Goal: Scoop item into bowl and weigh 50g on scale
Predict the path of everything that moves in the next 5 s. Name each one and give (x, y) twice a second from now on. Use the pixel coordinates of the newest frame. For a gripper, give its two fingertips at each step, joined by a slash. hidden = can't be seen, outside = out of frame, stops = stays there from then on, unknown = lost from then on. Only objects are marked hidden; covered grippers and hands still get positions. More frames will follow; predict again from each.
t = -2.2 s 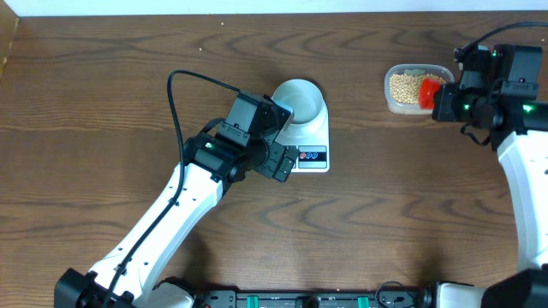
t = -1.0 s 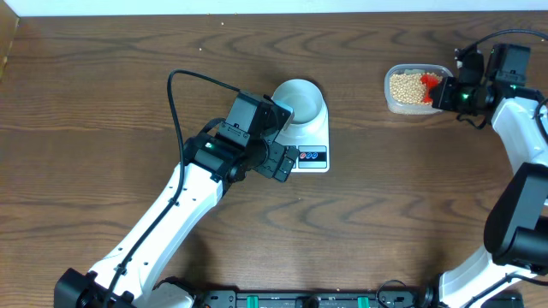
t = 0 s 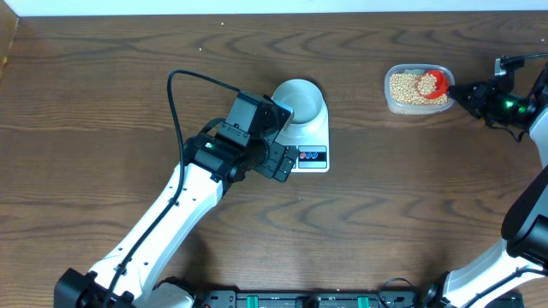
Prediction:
red measuring scoop: (435, 85) (439, 80) (397, 80) (354, 80) (319, 84) (304, 93) (301, 96) (301, 94) (301, 91) (301, 91) (349, 84)
robot's right gripper: (450, 89)/(450, 89) (457, 87)/(457, 87) (433, 83)/(433, 83) (377, 78)/(377, 78) (334, 85)/(334, 85) (315, 95)/(315, 95) (316, 94)/(316, 94) (309, 99)/(309, 99) (307, 99)/(307, 99) (307, 97)/(307, 97) (334, 80)/(334, 80)

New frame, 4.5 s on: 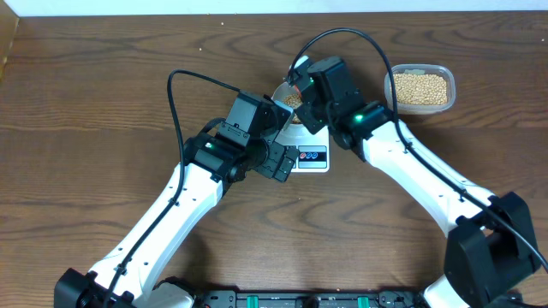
red measuring scoop: (301, 91) (349, 84) (396, 77) (412, 85) (428, 92) (419, 90) (432, 89) (441, 82) (439, 76) (433, 72) (432, 71)
robot's right gripper: (307, 97)/(307, 97) (334, 80)/(334, 80) (409, 82)/(409, 82) (447, 92)/(447, 92) (431, 99)/(431, 99) (422, 95)/(422, 95) (444, 94)/(444, 94) (460, 90)/(460, 90) (456, 86)/(456, 86) (453, 84)/(453, 84) (453, 83)/(453, 83)

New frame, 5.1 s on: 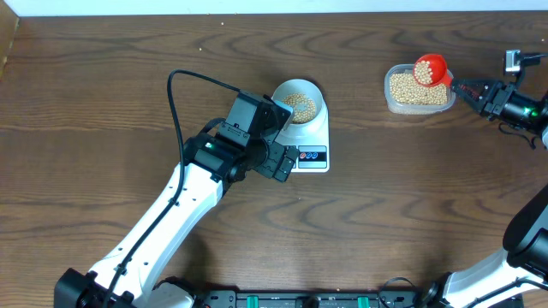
red measuring scoop: (432, 71) (432, 70) (423, 70) (422, 70) (418, 71) (412, 72) (397, 73) (368, 75) (335, 79) (311, 90) (306, 94)
robot's right gripper: (453, 83)/(453, 83) (453, 83)/(453, 83) (444, 82)/(444, 82) (442, 82)/(442, 82) (439, 83)/(439, 83) (430, 83)/(430, 83) (419, 82)/(419, 82) (386, 81)/(386, 81) (351, 84)/(351, 84) (325, 94)/(325, 94) (319, 97)/(319, 97)

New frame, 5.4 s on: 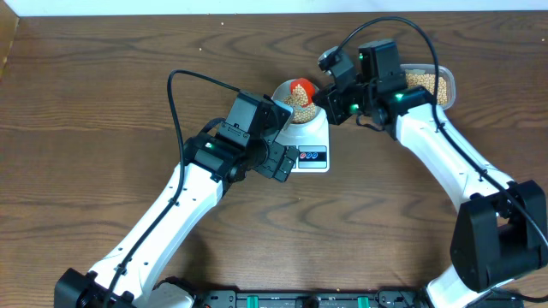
red measuring scoop: (303, 92) (301, 90) (301, 89) (301, 89) (301, 89) (300, 88) (297, 86) (319, 86) (364, 87) (409, 89) (424, 90)
robot's right gripper: (314, 98)/(314, 98) (312, 97)/(312, 97) (312, 97)/(312, 97) (312, 97)/(312, 97) (312, 97)/(312, 97) (312, 97)/(312, 97) (312, 97)/(312, 97) (345, 70)/(345, 70) (427, 73)/(427, 73) (439, 87)/(439, 87) (426, 96)/(426, 96)

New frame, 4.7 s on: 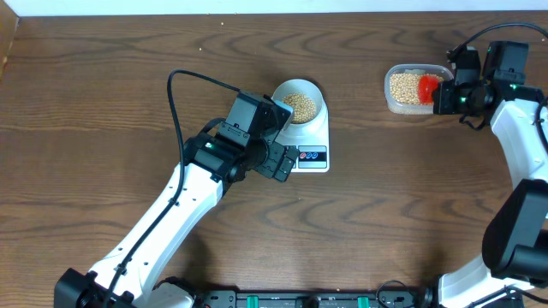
red measuring scoop: (430, 90) (420, 89) (417, 85) (424, 77) (386, 76) (334, 81) (308, 88) (302, 93) stops
robot's right gripper: (434, 94)/(434, 94) (422, 95)/(422, 95) (430, 92)/(430, 92) (448, 85)/(448, 85) (405, 81)/(405, 81) (346, 88)/(346, 88) (323, 93)/(323, 93) (315, 100)/(315, 100) stops

